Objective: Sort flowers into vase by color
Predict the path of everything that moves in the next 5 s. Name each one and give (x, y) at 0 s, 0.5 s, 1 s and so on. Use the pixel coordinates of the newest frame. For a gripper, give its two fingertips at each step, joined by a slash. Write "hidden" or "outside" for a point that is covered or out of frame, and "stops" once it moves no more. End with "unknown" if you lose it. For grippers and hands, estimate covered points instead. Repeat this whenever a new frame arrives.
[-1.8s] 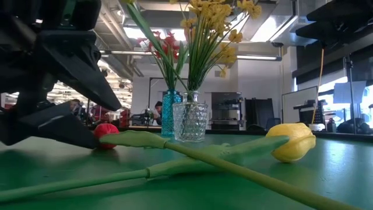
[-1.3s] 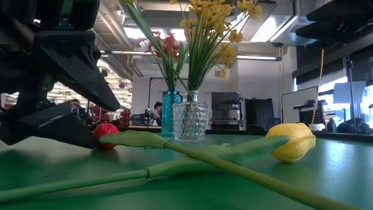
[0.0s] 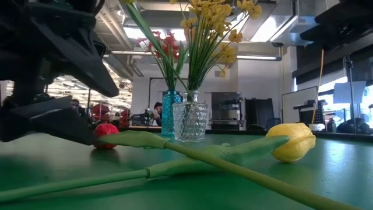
robot's left gripper: (95, 142)/(114, 98) (114, 139)/(133, 101) (117, 139)/(137, 102) (125, 138)/(146, 103) (135, 138)/(156, 107) (141, 130)/(153, 114) (140, 112)/(141, 109) (143, 51)/(144, 47) (164, 38)/(167, 32) (147, 80)/(166, 49) (127, 129)/(158, 97)

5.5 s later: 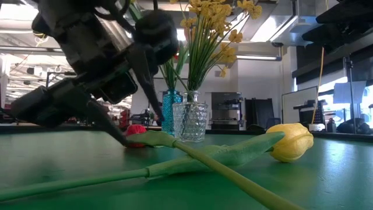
red tulip: (197, 155) (197, 154) (197, 158) (201, 117) hidden hidden (145, 2) (152, 10) (163, 15) (157, 28) (163, 28)
robot's left gripper: (128, 145)/(161, 122) (131, 153)/(160, 134) (149, 158)/(158, 152) (177, 78)/(177, 78) outside outside outside outside outside outside outside
robot's right gripper: (317, 20)/(304, 37) (317, 20)/(304, 36) (316, 21)/(303, 37) (316, 21)/(303, 37) (316, 20)/(303, 36) (315, 21)/(302, 37) (305, 27)/(297, 38) (295, 32)/(293, 41) (293, 28)/(292, 37) (291, 33)/(291, 40) (290, 35)/(291, 42)

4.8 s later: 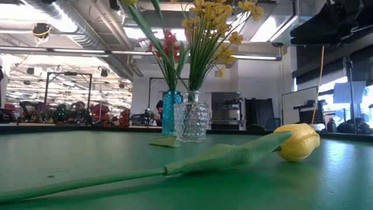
red tulip: (163, 27) (164, 30) (166, 32) (171, 46) (172, 52) (171, 58) (170, 56) (169, 54) (167, 54) stops
robot's left gripper: outside outside outside (169, 21)/(169, 21) (169, 31)/(169, 31) (168, 40)/(168, 40) (169, 34)/(169, 34) (170, 34)/(172, 32) (166, 33)/(173, 30) (168, 19)/(176, 13) (163, 5)/(173, 0)

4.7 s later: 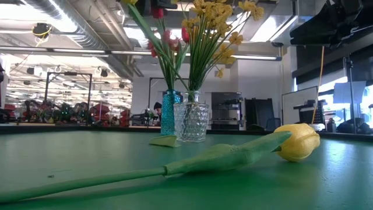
yellow tulip: (211, 160) (211, 160) (211, 160) (211, 160) (211, 160) (211, 160) (210, 159) (208, 156) (203, 152) hidden hidden
robot's left gripper: (168, 12)/(176, 7) outside outside outside (124, 59)/outside (180, 146)/(197, 141) (174, 165)/(192, 166) (175, 175)/(186, 180) (171, 57)/(171, 57) outside outside

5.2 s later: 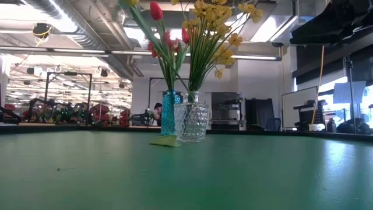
yellow tulip: hidden hidden hidden (93, 10) (103, 6) (138, 9) (171, 12) (186, 15) (186, 25) (181, 23) (184, 17)
robot's right gripper: (292, 34)/(290, 41) (292, 34)/(290, 41) (292, 34)/(290, 41) (292, 34)/(290, 41) (293, 33)/(291, 41) (290, 33)/(287, 41) (284, 36)/(281, 44) (282, 34)/(278, 43) (281, 33)/(278, 42) outside outside

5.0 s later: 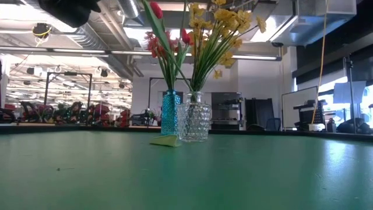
yellow tulip: (184, 17) (187, 13) (190, 9) (194, 7) (192, 12) (217, 8) (243, 7) (267, 19) (268, 29) (253, 34) (225, 44)
robot's left gripper: outside outside outside outside outside outside outside outside (125, 49)/(126, 46) (157, 83)/(159, 81) (180, 81)/(182, 79)
robot's right gripper: outside outside outside outside outside outside outside outside (266, 3)/(266, 3) (253, 9)/(253, 10) (219, 8)/(219, 8)

